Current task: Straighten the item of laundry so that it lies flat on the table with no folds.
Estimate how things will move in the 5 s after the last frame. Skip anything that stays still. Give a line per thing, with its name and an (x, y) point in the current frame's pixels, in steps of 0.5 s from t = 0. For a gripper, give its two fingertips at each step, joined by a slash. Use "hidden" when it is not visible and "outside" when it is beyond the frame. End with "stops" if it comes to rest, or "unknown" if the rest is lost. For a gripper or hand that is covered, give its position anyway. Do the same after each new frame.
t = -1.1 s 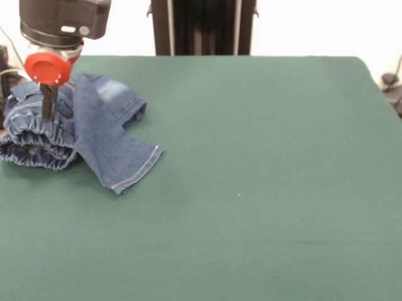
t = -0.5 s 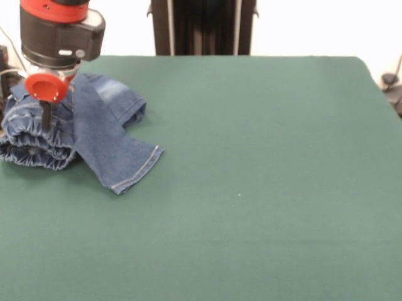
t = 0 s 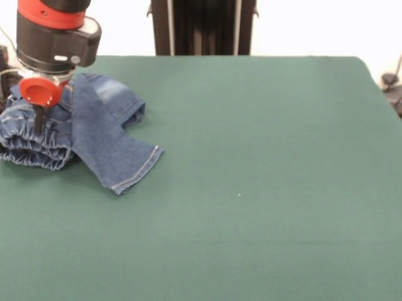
red and black gripper: (38, 134)/(42, 127) outside outside outside outside (0, 113)/(3, 97) (3, 134)/(16, 115) (23, 152)/(35, 134) (18, 151)/(33, 132) (14, 132)/(30, 112) (7, 128)/(25, 109)

